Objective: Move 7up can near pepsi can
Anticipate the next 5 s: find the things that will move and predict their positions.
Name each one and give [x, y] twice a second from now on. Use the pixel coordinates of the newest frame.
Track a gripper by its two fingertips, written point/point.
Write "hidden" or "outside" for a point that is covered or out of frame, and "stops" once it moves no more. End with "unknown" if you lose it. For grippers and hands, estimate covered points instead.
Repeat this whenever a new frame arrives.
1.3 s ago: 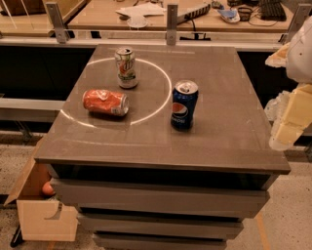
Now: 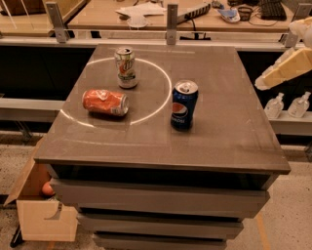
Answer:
white and green 7up can: [126, 68] [126, 68] [126, 68] [126, 68] [126, 68] [126, 68] [125, 68] [122, 70] [134, 67] [159, 65] [174, 68]
cream two-finger robot gripper: [258, 85]/[291, 26] [248, 85]/[282, 30] [222, 75]/[265, 34] [192, 74]/[227, 36] [162, 74]/[190, 39] [145, 80]/[167, 45] [126, 81]/[144, 53] [112, 78]/[123, 60] [124, 71]/[133, 56] [150, 69]/[158, 53] [167, 74]/[173, 56]

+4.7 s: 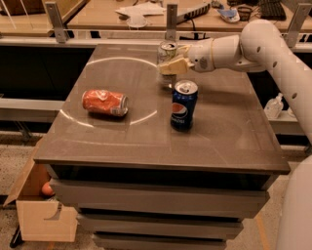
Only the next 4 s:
white and green 7up can: [167, 64] [177, 70] [177, 75] [172, 80] [167, 84] [163, 86] [158, 87] stops
cream two-finger robot gripper: [159, 69]/[167, 52] [171, 77]/[176, 58] [172, 82]/[176, 62] [168, 87]/[172, 66] [164, 92]/[168, 70] [162, 99]/[162, 69] [159, 107]/[157, 69] [164, 104]/[162, 61] [170, 92]/[176, 52]

